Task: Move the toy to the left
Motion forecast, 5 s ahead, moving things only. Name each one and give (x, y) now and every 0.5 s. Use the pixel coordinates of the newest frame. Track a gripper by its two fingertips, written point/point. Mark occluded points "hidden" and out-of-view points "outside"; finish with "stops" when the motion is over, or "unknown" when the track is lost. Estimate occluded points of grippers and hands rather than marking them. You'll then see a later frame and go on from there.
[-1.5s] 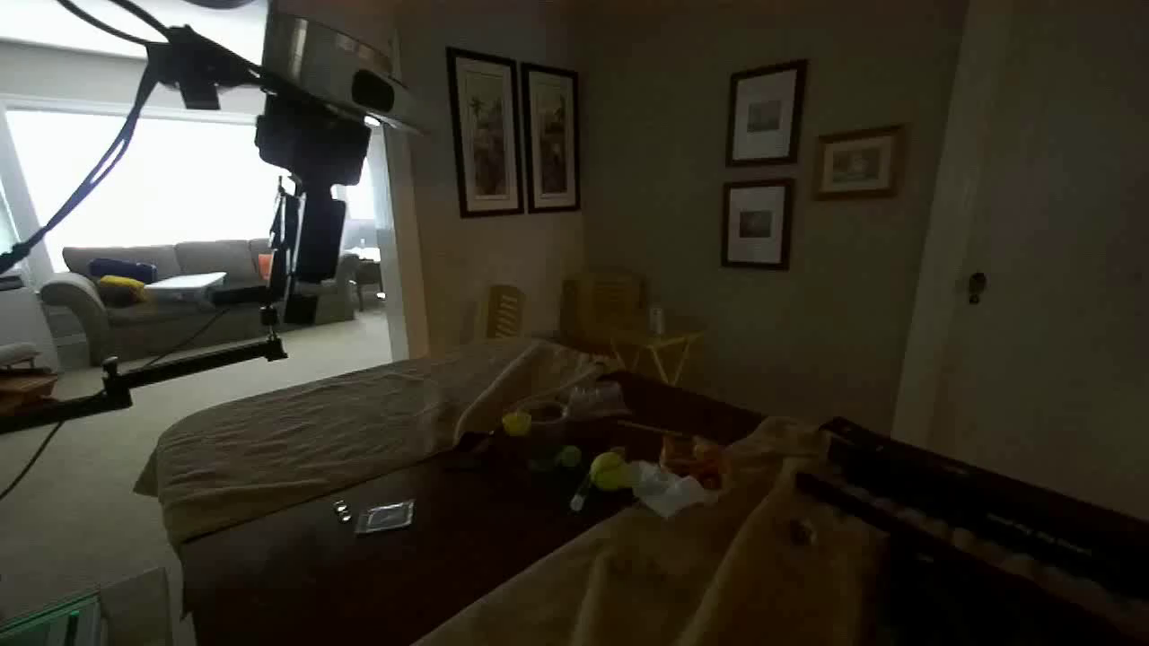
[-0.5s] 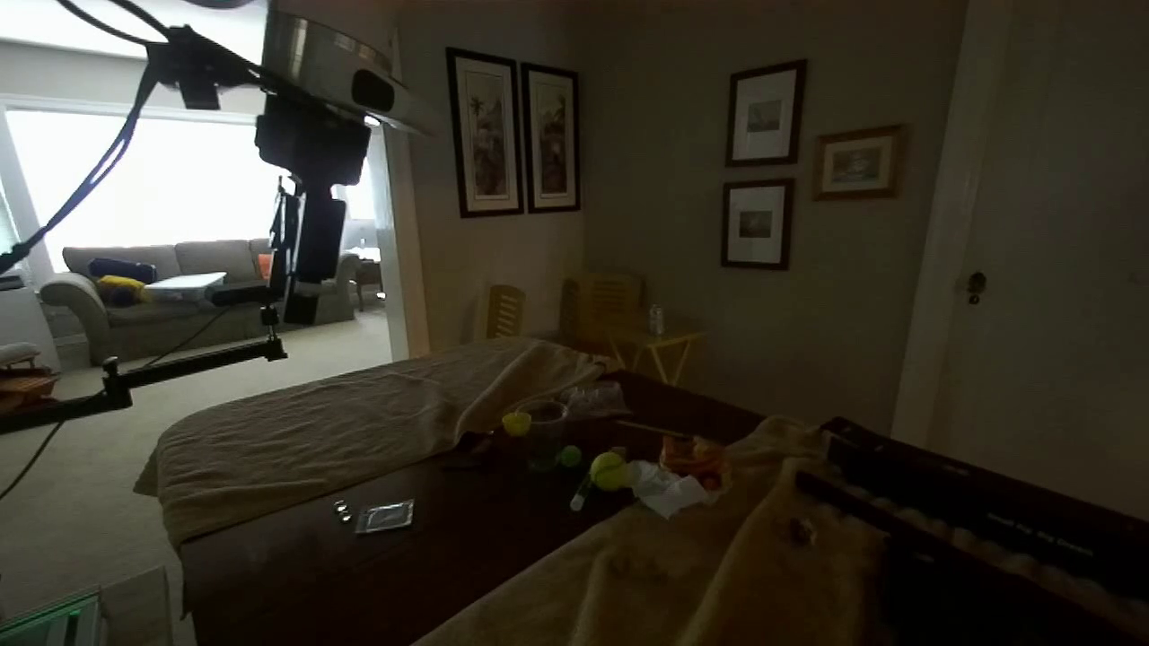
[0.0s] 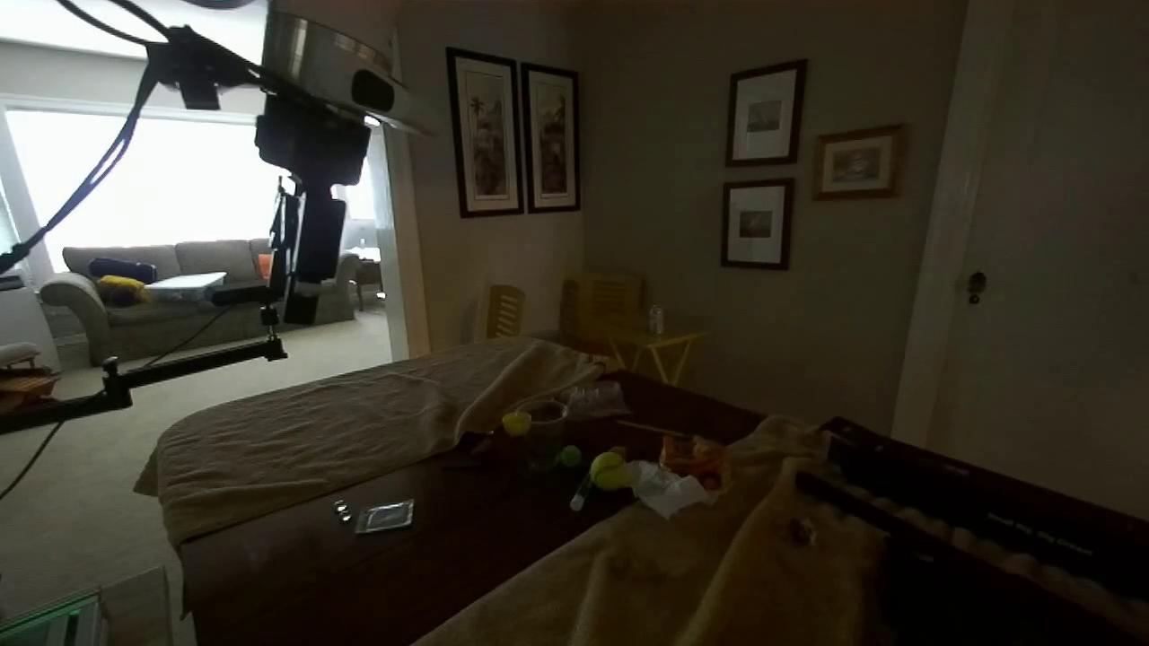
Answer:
gripper: (300, 322)/(286, 294) (366, 315)/(341, 290) (445, 325)/(396, 305) (448, 331)/(399, 310) (469, 328)/(424, 308) (603, 357)/(551, 337) (711, 350)/(648, 337) (718, 334)/(663, 320) (712, 318)/(663, 302) (684, 349)/(648, 323) (666, 391)/(652, 356)

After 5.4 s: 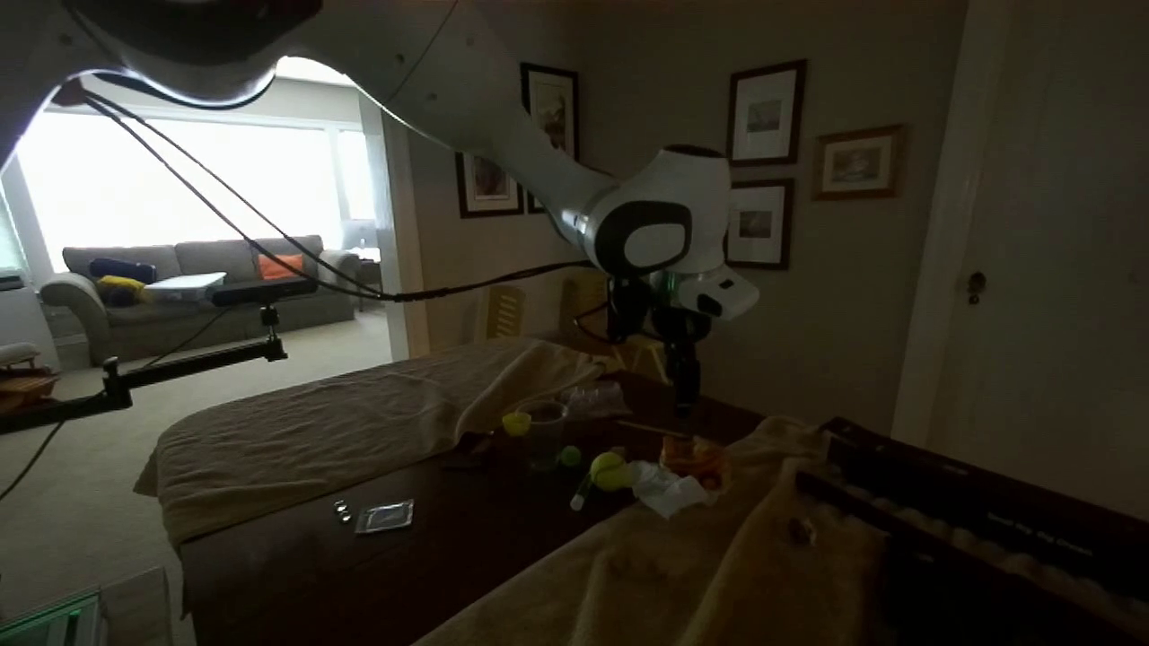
gripper: (682, 416)/(674, 379) (697, 410)/(686, 376) (690, 422)/(679, 392) (689, 412)/(676, 383) (686, 434)/(683, 406) (676, 453)/(673, 424) (684, 465)/(674, 437) (678, 434)/(667, 408) (685, 444)/(680, 419) (682, 464)/(681, 440) (684, 472)/(684, 446)

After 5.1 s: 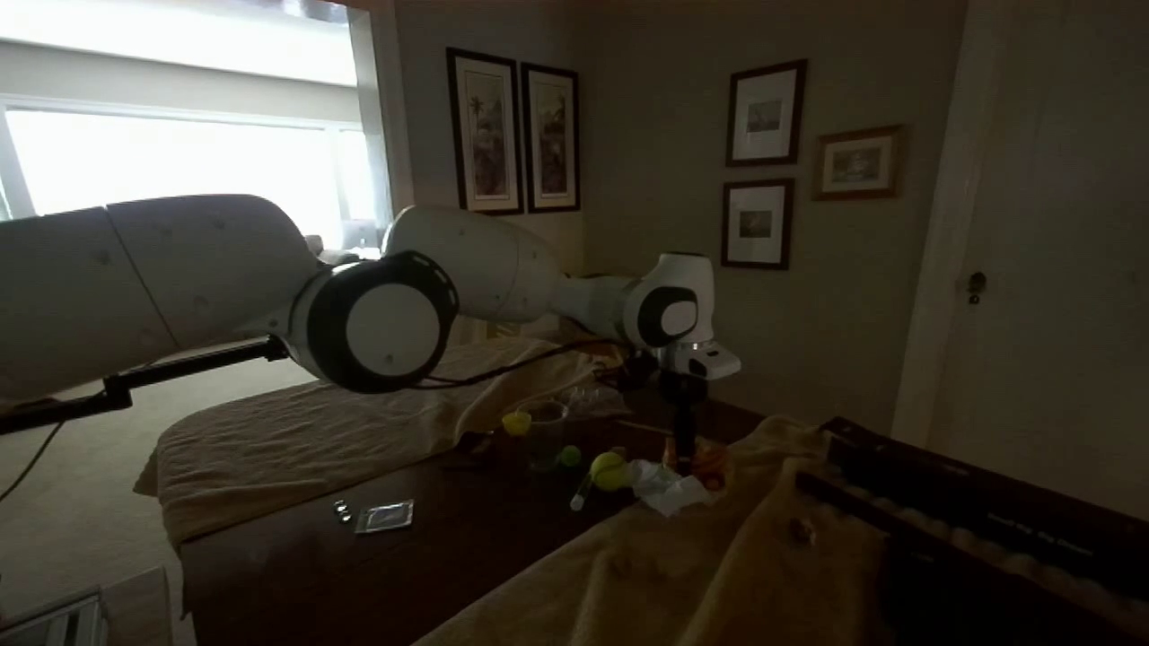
orange toy: (695, 463) (695, 463) (695, 463) (695, 463) (695, 463) (695, 463) (695, 463) (695, 463) (700, 459) (665, 459) (644, 463)
yellow tennis ball: (609, 472) (609, 472) (609, 472) (609, 472) (609, 472) (609, 472) (609, 472) (609, 472) (609, 472) (609, 472) (577, 480)
green marker with white cap: (583, 492) (583, 492) (583, 492) (583, 492) (583, 492) (583, 492) (583, 492) (583, 492) (583, 492) (583, 492) (556, 490)
gripper: (684, 472)/(684, 447) (692, 456)/(690, 430) (694, 446)/(692, 420) (685, 447)/(683, 420) (684, 451)/(682, 424) (684, 466)/(682, 438) (682, 474)/(676, 446) (680, 473)/(675, 452) (686, 466)/(681, 445) (716, 396)/(701, 377) (709, 376)/(688, 359)

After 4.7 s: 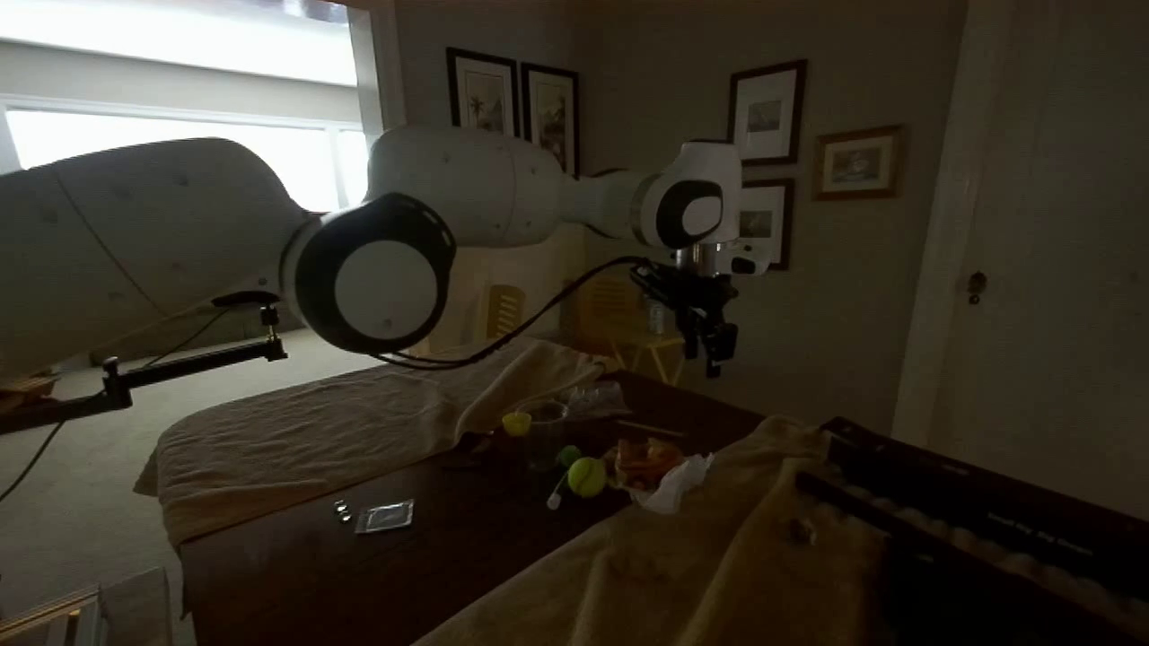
gripper: (713, 378)/(693, 361) (709, 379)/(684, 356) (659, 378)/(651, 354) (638, 399)/(642, 378) (639, 403)/(644, 383) (645, 422)/(642, 403) (642, 450)/(634, 430) (637, 464)/(629, 443) (647, 468)/(640, 447) (649, 478)/(645, 457) (649, 474)/(647, 457)

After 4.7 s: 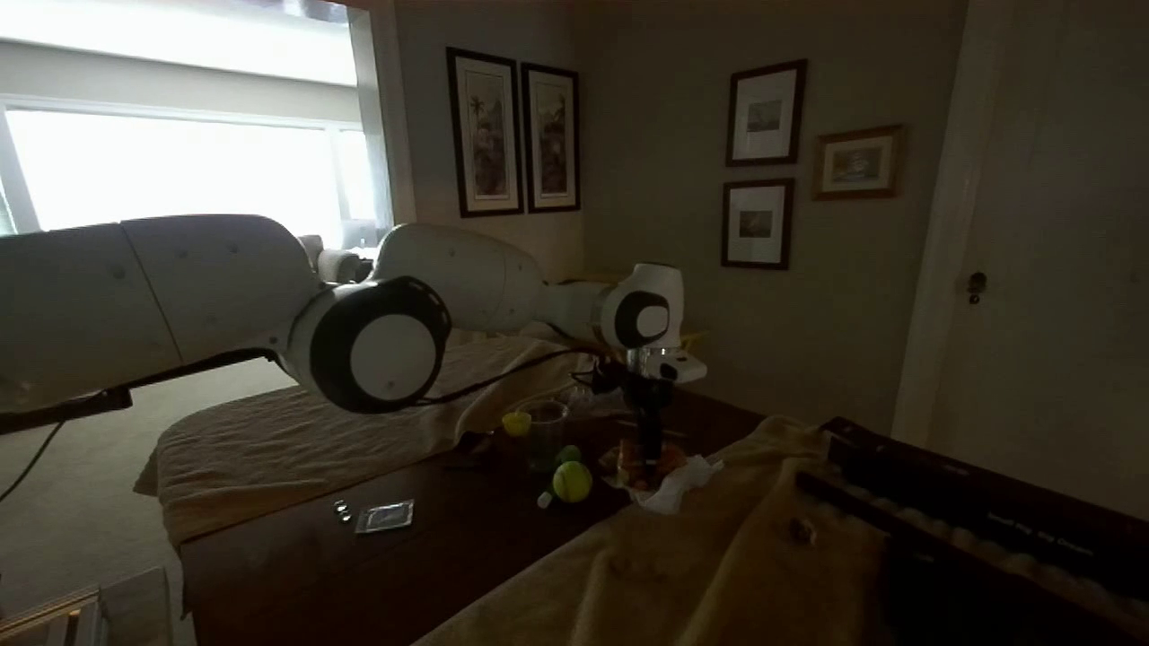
orange toy: (648, 461) (661, 452) (674, 443) (678, 425) (677, 400) (675, 376) (678, 368) (679, 350) (645, 328) (618, 324) (601, 325)
gripper: (649, 476)/(646, 458) (649, 473)/(647, 456) (665, 462)/(662, 445) (686, 420)/(680, 404) (691, 378)/(671, 364) (687, 371)/(660, 359) (695, 374)/(661, 366) (706, 355)/(666, 354) (664, 331)/(628, 336) (626, 324)/(596, 332) (620, 323)/(593, 332)

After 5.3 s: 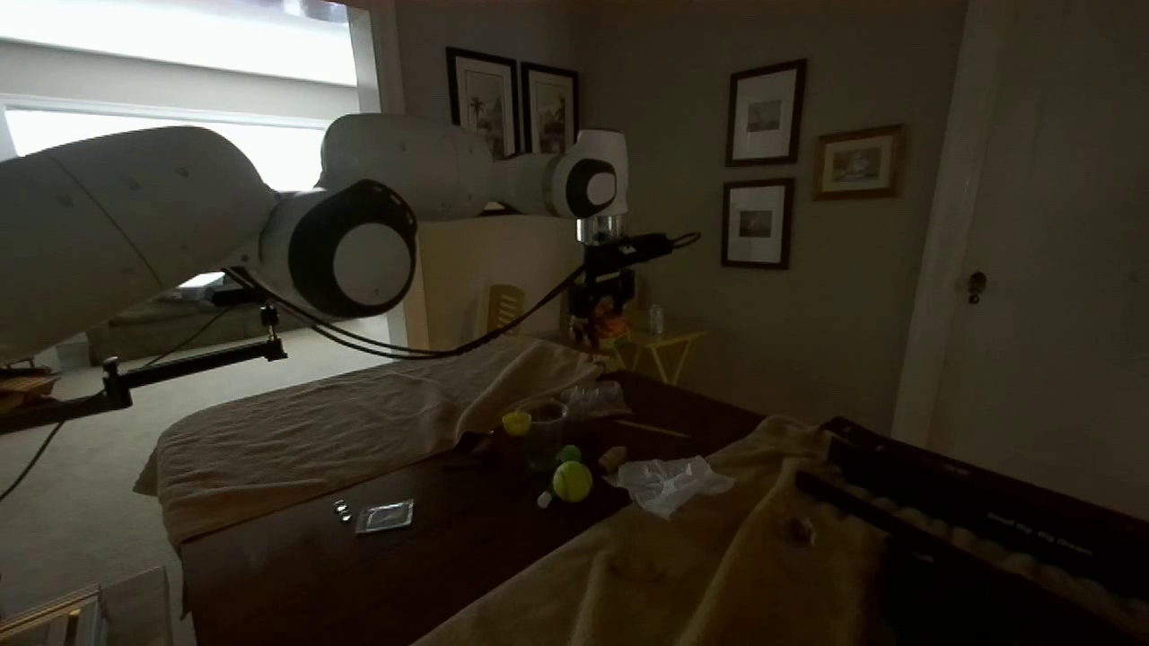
orange toy: (600, 327) (569, 323) (555, 319) (557, 326) (544, 349) (537, 367) (531, 384) (562, 391) (573, 397) (568, 401) (577, 418)
gripper: (617, 324)/(592, 334) (585, 317)/(568, 329) (567, 309)/(558, 322) (571, 316)/(559, 331) (557, 340)/(544, 353) (546, 363)/(533, 375) (545, 378)/(532, 389) (575, 385)/(559, 396) (587, 393)/(570, 404) (581, 400)/(565, 410) (586, 405)/(569, 416)

